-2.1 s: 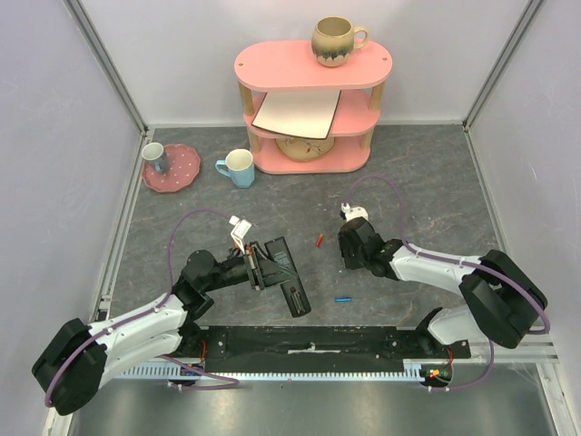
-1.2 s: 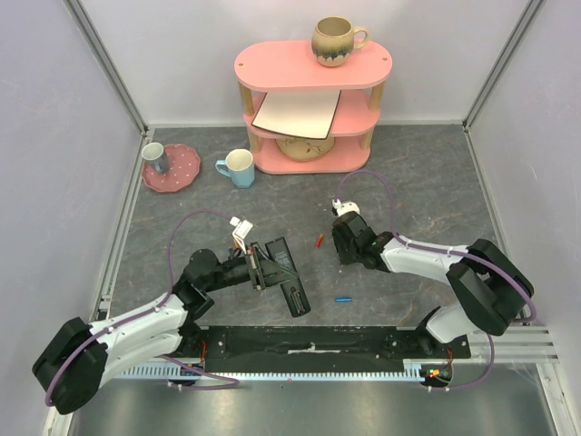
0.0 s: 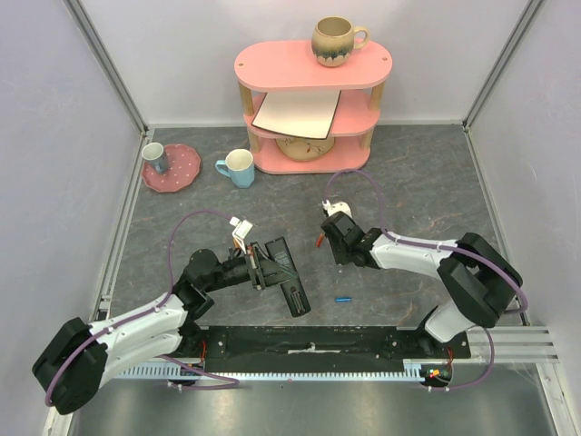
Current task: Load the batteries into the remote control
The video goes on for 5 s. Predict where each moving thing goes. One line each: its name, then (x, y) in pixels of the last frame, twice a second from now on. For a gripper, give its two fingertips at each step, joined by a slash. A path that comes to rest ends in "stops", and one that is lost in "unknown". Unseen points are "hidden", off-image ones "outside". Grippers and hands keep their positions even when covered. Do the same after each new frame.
black remote control: (288, 276) (280, 271) (265, 263) (259, 260) (259, 260) (261, 261) stops
robot's left gripper: (296, 272)/(297, 273) (289, 266)/(289, 267) (270, 255)/(271, 255) (265, 253)/(267, 253) (265, 253)/(266, 253) (267, 255)/(268, 255) stops
robot's right gripper: (342, 254)/(342, 254) (357, 235)/(357, 235) (368, 239)/(368, 239) (362, 226)/(367, 236) (356, 210)/(372, 218) (355, 222)/(380, 216) (355, 231)/(376, 225) (355, 231)/(373, 225) (356, 229)/(372, 225) (355, 229)/(370, 227) (357, 232)/(371, 230)

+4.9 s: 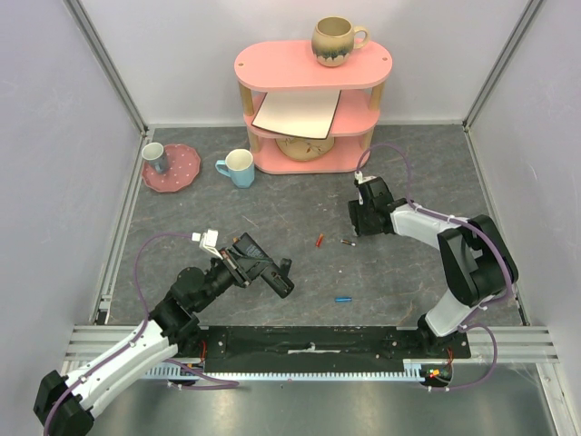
robot's right gripper: (356, 232)/(372, 230) (361, 232)/(367, 231) (359, 231)/(379, 231) (362, 205)/(381, 208) (366, 199)/(385, 202) (345, 228)/(361, 225) (342, 245)/(360, 242) (339, 241)/(357, 242) (341, 238)/(353, 240) (346, 242)/(358, 239) (341, 239)/(351, 232)

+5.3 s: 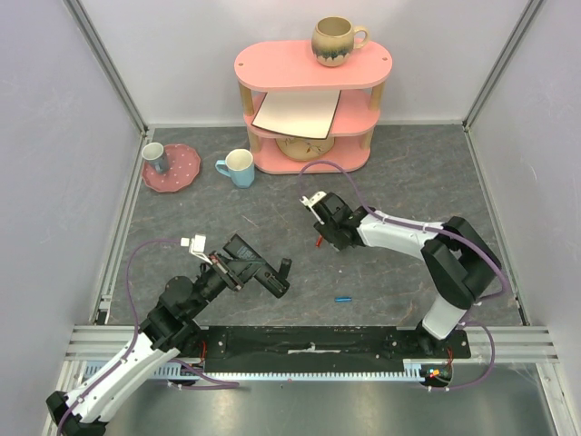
robot's right gripper: (339, 242)/(348, 234) (336, 246)/(346, 237) (335, 236)/(354, 229) (345, 240)/(358, 246) (346, 240)/(355, 247) (339, 222)/(355, 230) (331, 203)/(340, 204) (332, 194)/(338, 195) (337, 207)/(340, 208) (321, 211)/(342, 216) (307, 230)/(326, 231)

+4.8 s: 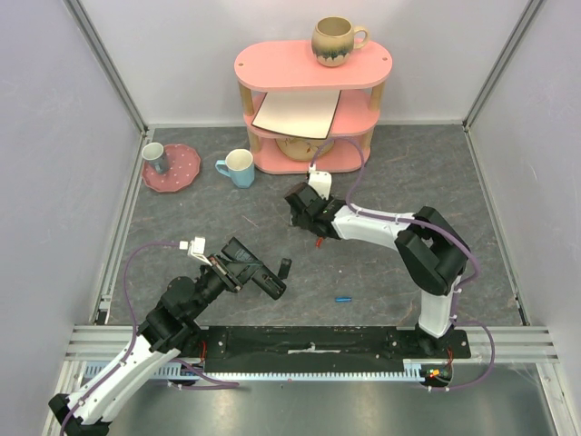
robot's right gripper: (299, 216)/(319, 218) (311, 233)/(331, 233) (311, 231)/(329, 232) (315, 226)/(330, 228) (314, 227)/(332, 229) (318, 230)/(334, 232) (324, 232)/(336, 233) (326, 211)/(337, 204) (336, 257)/(342, 247) (333, 264)/(340, 254) (334, 263)/(344, 249)

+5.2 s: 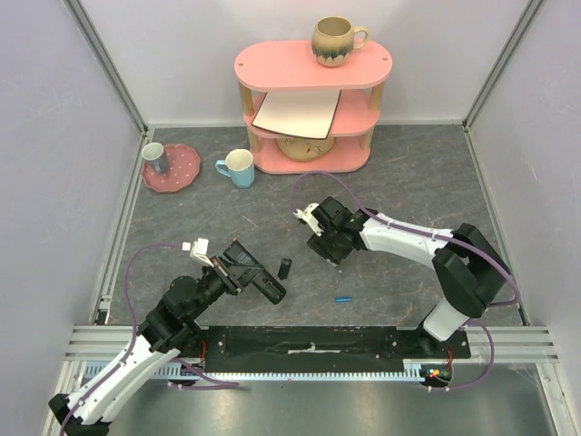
black remote control: (255, 272) (255, 272) (254, 272) (254, 272) (254, 272) (254, 272) (259, 273) (267, 273) (272, 265) (275, 257) (274, 256)
robot's left gripper: (260, 266)/(262, 265) (260, 266)/(262, 265) (260, 267)/(262, 266) (260, 267)/(262, 266) (260, 267)/(262, 266) (260, 267)/(262, 266) (260, 267)/(262, 266) (269, 269)/(271, 268) (282, 254)/(284, 255) (283, 250)/(284, 250) (283, 250)/(283, 250)
robot's right gripper: (332, 260)/(345, 245) (340, 238)/(353, 238) (341, 246)/(351, 250) (342, 250)/(350, 253) (343, 251)/(347, 253) (341, 251)/(346, 254) (345, 252)/(345, 252) (326, 220)/(326, 220) (298, 254)/(298, 254) (288, 267)/(288, 267) (287, 265)/(287, 265)

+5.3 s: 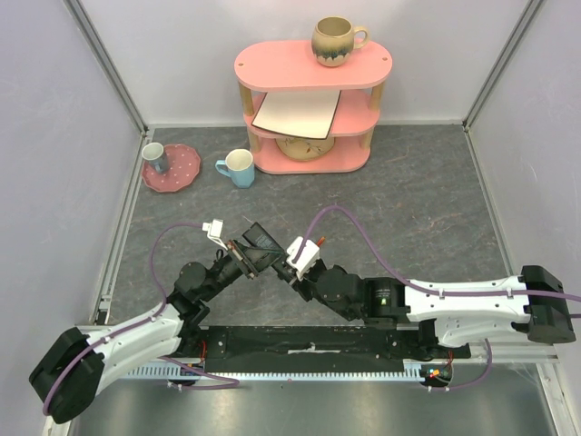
robot's right gripper: (285, 267)/(285, 267) (286, 270)/(286, 270) (286, 272)/(286, 272) (285, 272)/(287, 269) (279, 274)/(292, 261) (290, 250)/(315, 240) (278, 269)/(298, 264) stops

